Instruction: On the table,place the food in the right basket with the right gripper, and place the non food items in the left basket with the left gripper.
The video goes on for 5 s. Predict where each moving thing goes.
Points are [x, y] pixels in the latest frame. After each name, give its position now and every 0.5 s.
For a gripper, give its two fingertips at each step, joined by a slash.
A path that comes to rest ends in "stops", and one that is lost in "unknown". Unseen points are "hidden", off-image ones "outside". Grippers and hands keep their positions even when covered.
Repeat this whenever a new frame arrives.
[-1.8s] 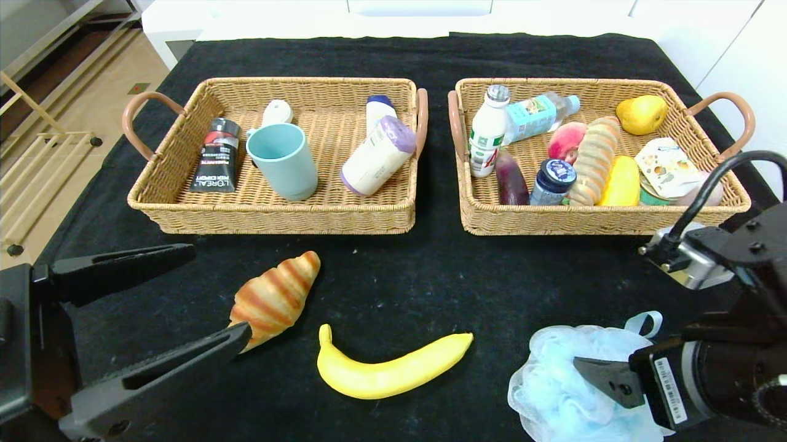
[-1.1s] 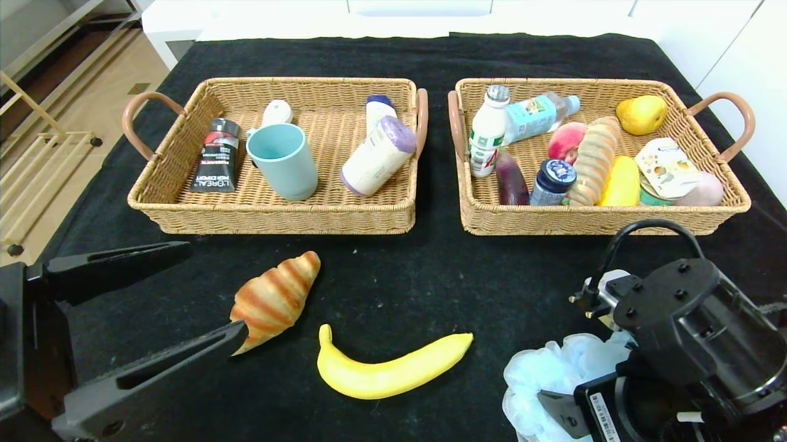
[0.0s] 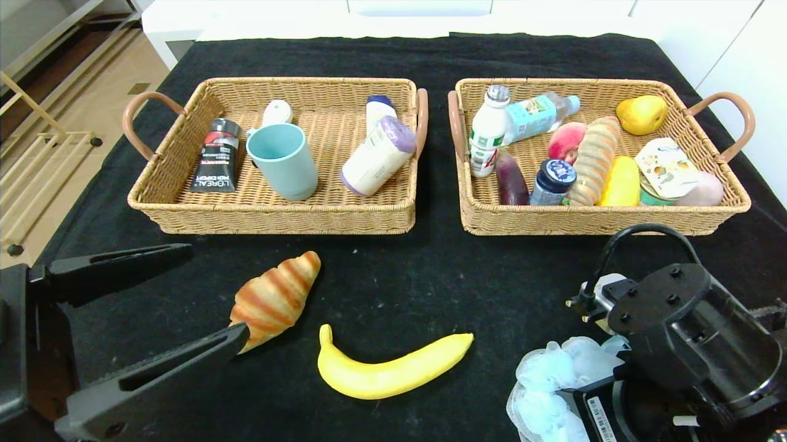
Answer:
light blue bath sponge: [583, 397] [593, 367] [556, 297] [442, 239] [393, 250] [384, 257] [386, 255] [386, 257] [390, 264] [408, 280] [414, 285]
left gripper: [193, 250]/[248, 330] [194, 252]/[250, 331] [193, 250]/[248, 330] [186, 245]/[243, 323] [179, 239]/[235, 318] [176, 240]/[233, 318] [179, 242]/[236, 320] [182, 243]/[238, 322] [183, 245]/[240, 323] [183, 245]/[242, 322] [188, 256]/[248, 332]
right gripper: [559, 393]/[584, 374] [567, 348]/[586, 336] [537, 273]/[556, 262] [424, 221]/[437, 212] [374, 248]/[386, 237] [361, 261]/[375, 249] [358, 258]/[375, 245] [347, 239]/[391, 227] [354, 230]/[415, 213] [396, 228]/[475, 203] [449, 272]/[514, 222]

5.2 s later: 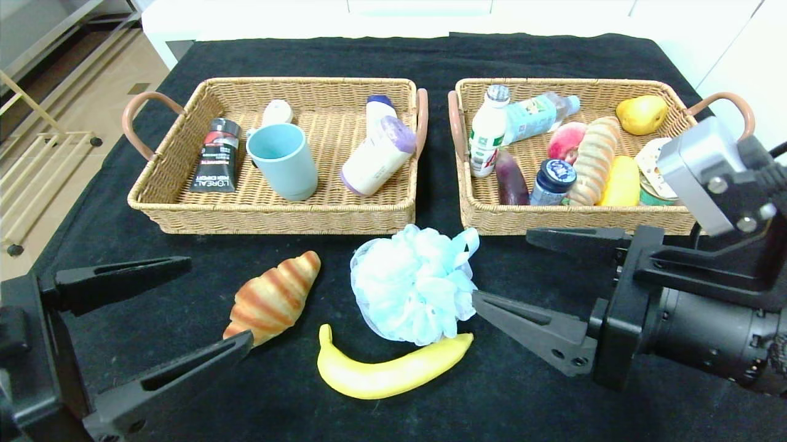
left gripper: [191, 263]/[252, 338] [164, 278]/[230, 351] [189, 270]/[257, 332] [217, 260]/[288, 311] [303, 238]/[359, 272] [387, 232]/[423, 257] [408, 249]/[436, 285] [414, 258]/[437, 302] [418, 273]/[435, 300] [417, 273]/[432, 295] [417, 273]/[429, 290]
right gripper: [472, 298]/[526, 236] [538, 312]/[572, 248] [563, 306]/[597, 241] [586, 299]/[620, 232] [601, 292]/[636, 224] [605, 284]/[641, 218] [604, 281]/[641, 217] [599, 283]/[637, 219] [597, 285]/[634, 222] [594, 287]/[631, 224] [592, 290]/[629, 227]

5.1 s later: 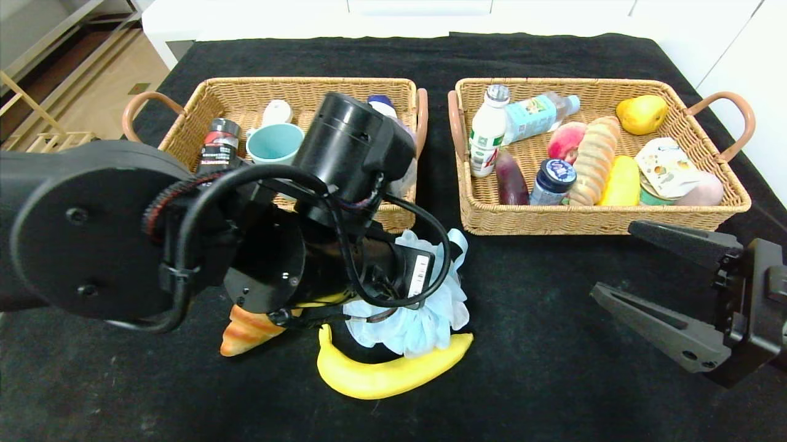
light blue bath sponge: [407, 293] [366, 223] [320, 115] [310, 75] [309, 89] [308, 103] [318, 114] [330, 119] stops
left gripper: [417, 273]/[429, 290] [366, 194]/[377, 208] [313, 82]/[322, 96] [309, 51]/[318, 67] [316, 63]/[325, 80] [323, 75]/[332, 94] [330, 82]/[354, 107] [348, 136]/[390, 172] [363, 253]/[414, 302] [357, 325]/[411, 383] [358, 349]/[409, 418]
right gripper: [592, 290]/[628, 227] [586, 294]/[622, 232] [581, 299]/[617, 236] [578, 301]/[615, 237] [576, 302]/[613, 239] [575, 303]/[612, 240] [575, 303]/[612, 240] [577, 301]/[613, 238] [579, 298]/[615, 236] stops

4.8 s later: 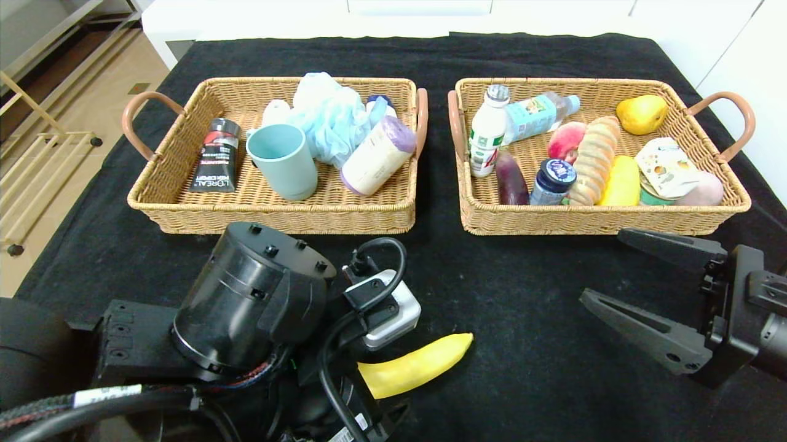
yellow banana: [391, 370] [391, 370] [391, 370] [390, 367] [396, 362] [439, 313] [512, 271] [576, 289] [598, 304] [611, 315] [619, 322]
left gripper: [354, 347]/[407, 410] [363, 351]/[412, 429] [366, 350]/[409, 414] [376, 359]/[401, 401] [384, 356]/[407, 392] [425, 315]/[453, 346] [502, 278]/[533, 303] [568, 291]/[601, 311] [581, 300]/[621, 324] [582, 306]/[629, 335] [568, 306]/[621, 342]
right gripper: [582, 295]/[617, 233] [583, 293]/[619, 233] [583, 293]/[619, 233] [582, 296]/[619, 234] [587, 291]/[623, 231] [639, 292]/[666, 231] [686, 266]/[712, 206] [713, 249]/[743, 194] [719, 242]/[750, 191] [719, 237]/[752, 188] [721, 235]/[756, 188]

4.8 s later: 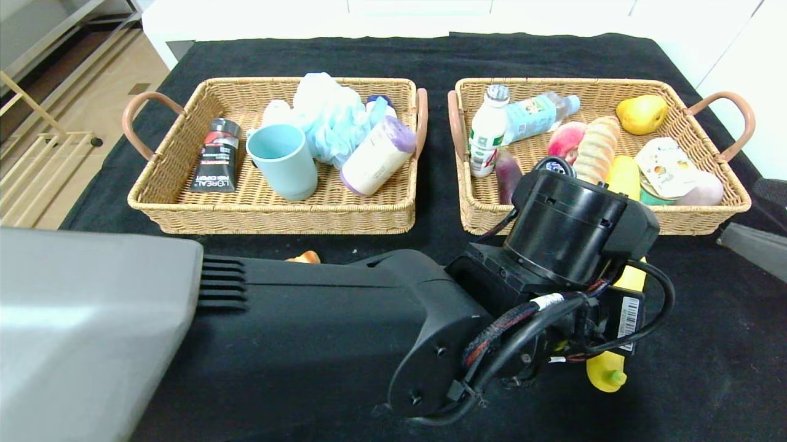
left gripper: [583, 309]/[635, 343] [545, 300]/[602, 340] [474, 286]/[535, 332] [354, 266]/[417, 313] [296, 259]/[354, 304] [254, 255]/[305, 297] [252, 260]/[302, 301] [256, 269]/[308, 309] [261, 278]/[304, 313] [266, 285]/[296, 316] [268, 289]/[296, 316]
right gripper: [719, 235]/[753, 187] [722, 237]/[760, 189] [719, 240]/[758, 192] [705, 246]/[740, 197] [695, 251]/[729, 202] [687, 257]/[720, 208] [683, 260]/[716, 210] [680, 263]/[714, 212] [677, 266]/[711, 214] stops

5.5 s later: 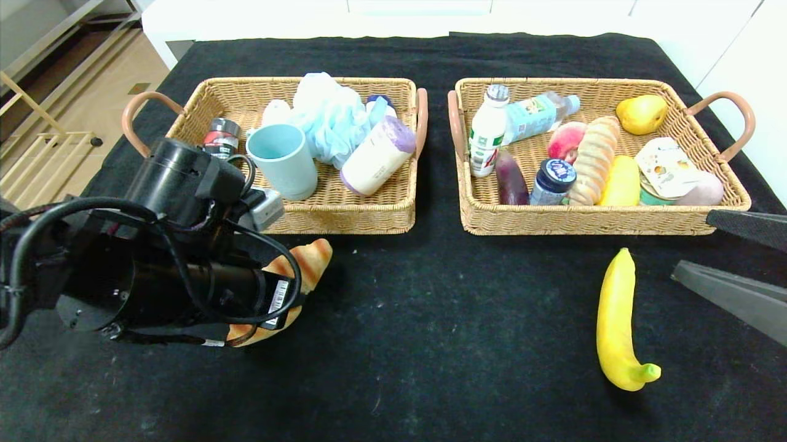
croissant: [280, 293] [363, 295] [447, 297] [494, 304] [527, 309] [528, 310] [527, 315] [530, 321] stops
left gripper: [273, 277]/[303, 303] [355, 282]/[386, 310] [437, 286]/[469, 316] [485, 295]/[517, 327] [519, 303]/[551, 335] [520, 302]/[555, 337] [512, 295]/[565, 342] [507, 290]/[571, 346] [489, 284]/[555, 339] [416, 272]/[485, 329] [347, 278]/[416, 340]
right gripper: [671, 271]/[706, 217] [674, 271]/[708, 216] [676, 270]/[710, 215] [674, 273]/[708, 218] [672, 276]/[705, 220] [673, 275]/[706, 219] [674, 276]/[707, 219] [674, 276]/[707, 219] [676, 271]/[710, 215] [665, 266]/[704, 217] [645, 269]/[697, 232]

